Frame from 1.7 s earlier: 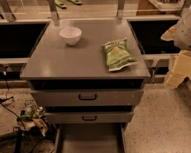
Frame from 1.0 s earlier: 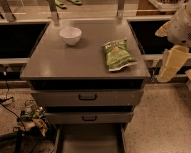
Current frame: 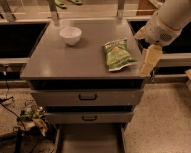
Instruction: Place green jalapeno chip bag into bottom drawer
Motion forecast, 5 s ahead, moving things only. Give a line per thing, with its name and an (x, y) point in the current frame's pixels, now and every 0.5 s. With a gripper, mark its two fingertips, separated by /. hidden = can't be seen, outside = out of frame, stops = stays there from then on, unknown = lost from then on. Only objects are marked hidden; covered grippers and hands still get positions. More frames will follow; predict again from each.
robot gripper: (135, 36)/(143, 75) (133, 38)/(140, 76) (132, 36)/(138, 72) (131, 33)/(137, 65) (130, 30)/(135, 59) (128, 33)/(132, 61) (125, 36)/(129, 63) (123, 40)/(125, 65) (121, 41)/(124, 66) (120, 45)/(122, 63) (120, 47)/(120, 61)

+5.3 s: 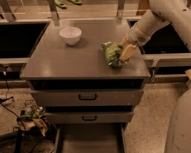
green jalapeno chip bag: (115, 55) (115, 55) (119, 52) (125, 47) (128, 48) (129, 53) (127, 59) (124, 68) (123, 76) (125, 77) (129, 79)
robot gripper: (120, 48)/(120, 59) (119, 48)/(120, 59) (124, 45)/(124, 56) (130, 40)/(130, 52) (134, 41)/(134, 54) (135, 44)/(135, 59) (134, 50)/(134, 66) (131, 58)/(132, 75) (129, 66)/(130, 82) (132, 66)/(133, 84) (138, 67)/(139, 89)

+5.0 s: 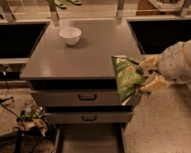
green jalapeno chip bag: (129, 79) (132, 84) (130, 87) (128, 90) (128, 100) (128, 110) (126, 114) (122, 121) (119, 128) (116, 133) (117, 134)
robot gripper: (138, 67)/(139, 89) (140, 72)/(141, 94) (138, 76)/(138, 96) (136, 80)/(136, 98) (136, 90)/(137, 109) (135, 100)/(137, 119) (133, 104)/(135, 123) (129, 111)/(131, 129) (125, 118)/(126, 135) (122, 123)/(123, 139) (122, 125)/(122, 141)

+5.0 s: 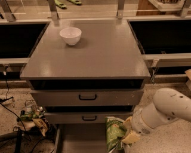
green jalapeno chip bag: (117, 134) (118, 135) (119, 136) (120, 136) (124, 136) (122, 136) (116, 138) (115, 139) (114, 141) (112, 142) (110, 143)
robot gripper: (122, 125)/(122, 141) (123, 127)/(122, 141) (124, 128)/(122, 142) (126, 129)/(124, 142) (129, 130)/(127, 141) (127, 130)/(125, 141) (121, 133)/(119, 142) (120, 135)/(118, 144) (118, 136)/(116, 145) (116, 137)/(114, 145) (114, 138)/(113, 146)

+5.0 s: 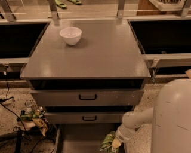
green jalapeno chip bag: (110, 143) (110, 143) (109, 143) (108, 143) (106, 143) (105, 146) (105, 146) (103, 145) stops
robot gripper: (114, 138)/(113, 146) (114, 138)/(113, 146) (113, 138)/(111, 146) (111, 139)/(110, 146) (110, 139)/(108, 146) (109, 142)/(108, 149) (108, 142)/(107, 149) (107, 140)/(106, 147) stops

